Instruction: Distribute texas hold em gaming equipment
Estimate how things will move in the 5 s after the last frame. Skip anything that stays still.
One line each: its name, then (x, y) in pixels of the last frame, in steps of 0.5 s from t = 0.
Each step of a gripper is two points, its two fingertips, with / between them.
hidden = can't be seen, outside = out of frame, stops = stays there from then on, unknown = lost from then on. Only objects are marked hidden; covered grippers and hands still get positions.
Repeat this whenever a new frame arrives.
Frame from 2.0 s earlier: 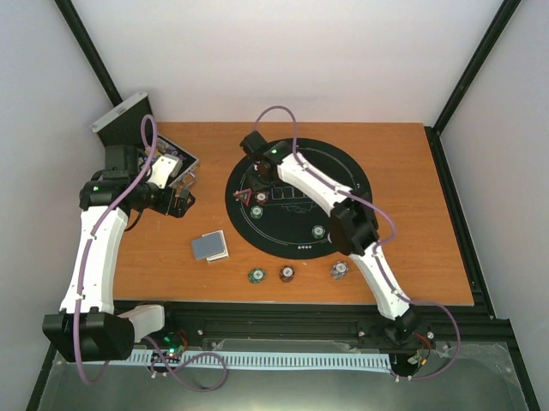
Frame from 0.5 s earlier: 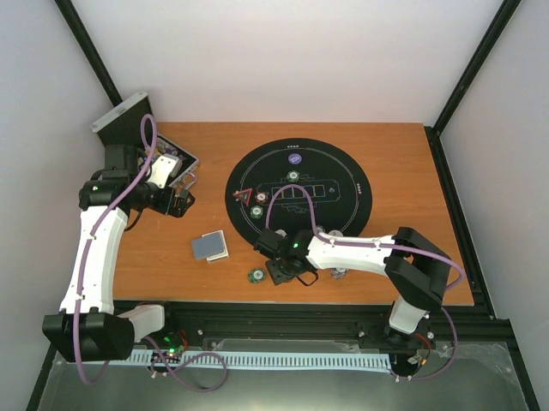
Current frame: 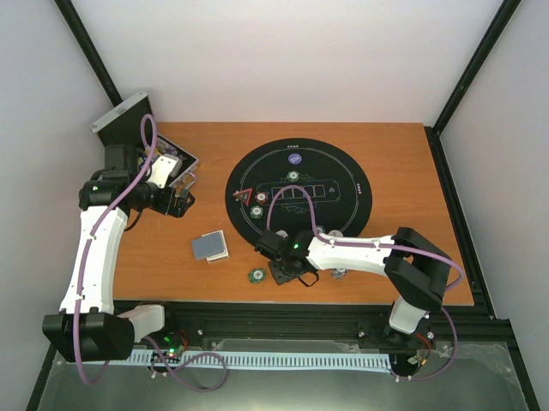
robot's right gripper: (278, 273)/(292, 267) (279, 272)/(292, 266) (279, 273)/(292, 267) (281, 272)/(292, 266) (276, 240)/(288, 234) (302, 170)/(314, 168) (301, 173)/(312, 172) (299, 167)/(317, 164) (295, 173)/(318, 169) (277, 268)/(301, 255) (275, 276)/(294, 266)

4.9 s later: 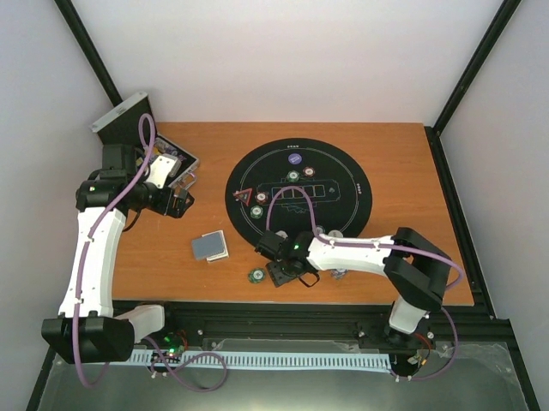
robot's right gripper: (275, 275)/(295, 265) (279, 275)/(292, 268) (280, 273)/(292, 267) (299, 234)/(312, 230) (331, 219)/(344, 218) (330, 218)/(343, 217) (328, 217)/(347, 215) (321, 216)/(349, 213) (325, 260)/(353, 257) (329, 266)/(351, 265) (329, 267)/(348, 266)

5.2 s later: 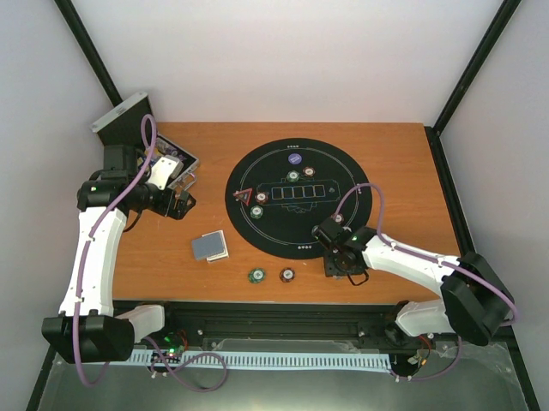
robot's right gripper: (330, 268)/(347, 266) (333, 268)/(346, 267) (320, 240)/(334, 239) (267, 192)/(279, 189) (265, 201)/(277, 199) (264, 211)/(276, 208) (260, 206)/(277, 201) (297, 217)/(318, 211) (328, 261)/(354, 257) (329, 269)/(349, 267) (331, 268)/(345, 267)

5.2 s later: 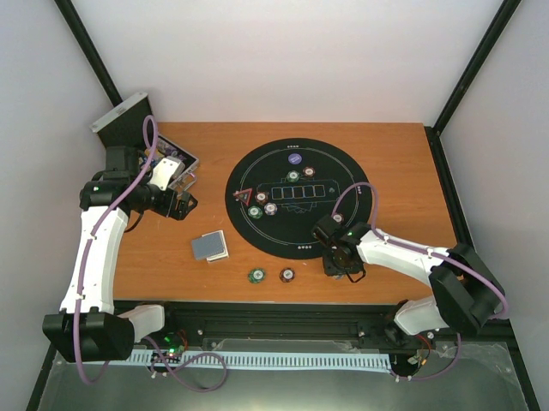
robot's right gripper: (331, 268)/(345, 267) (328, 252)/(341, 251) (322, 186)/(335, 185) (320, 165)/(331, 165) (317, 167)/(330, 168) (322, 161)/(340, 162) (313, 231)/(337, 227) (323, 264)/(348, 261) (323, 269)/(344, 268) (327, 271)/(347, 270) (334, 274)/(348, 273)

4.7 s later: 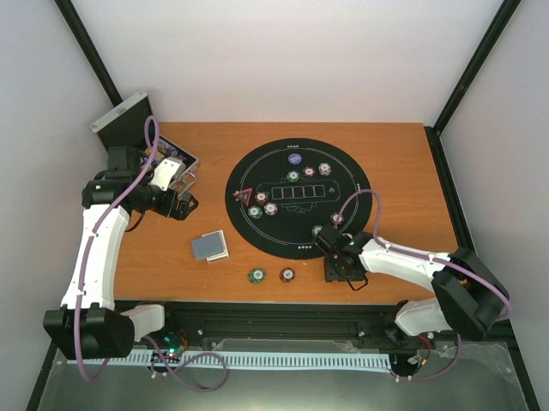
robot's left gripper: (169, 192)/(197, 204) (170, 193)/(197, 205) (170, 193)/(197, 205) (170, 193)/(197, 205) (170, 195)/(197, 209) (175, 216)/(195, 238) (188, 235)/(200, 263) (193, 234)/(201, 263) (194, 237)/(202, 264) stops
robot's right gripper: (331, 274)/(349, 273) (333, 272)/(347, 272) (331, 251)/(345, 250) (347, 220)/(360, 221) (349, 217)/(361, 219) (344, 210)/(367, 213) (322, 201)/(354, 203) (302, 213)/(334, 213) (292, 214)/(325, 213) stops

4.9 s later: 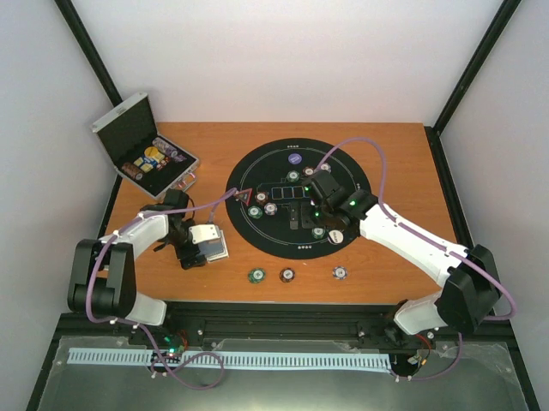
blue-backed deck of cards: (208, 246) (208, 246) (208, 246) (208, 246) (208, 246) (208, 246) (208, 244) (207, 243) (205, 243) (208, 238) (213, 235)
robot's left gripper: (196, 238)/(203, 265) (198, 238)/(205, 264) (200, 240)/(207, 264) (199, 239)/(205, 263) (196, 239)/(202, 266) (197, 239)/(202, 264) (199, 238)/(203, 258) (199, 242)/(202, 260) (197, 243)/(200, 262) (202, 228)/(205, 248) (207, 228)/(210, 248)
robot's right gripper: (290, 216)/(322, 215) (289, 216)/(321, 215) (289, 216)/(320, 216) (289, 217)/(321, 216) (289, 217)/(320, 217) (288, 218)/(319, 218) (288, 219)/(317, 219) (284, 223)/(312, 223) (265, 225)/(291, 226) (238, 231)/(257, 237) (221, 229)/(235, 236)

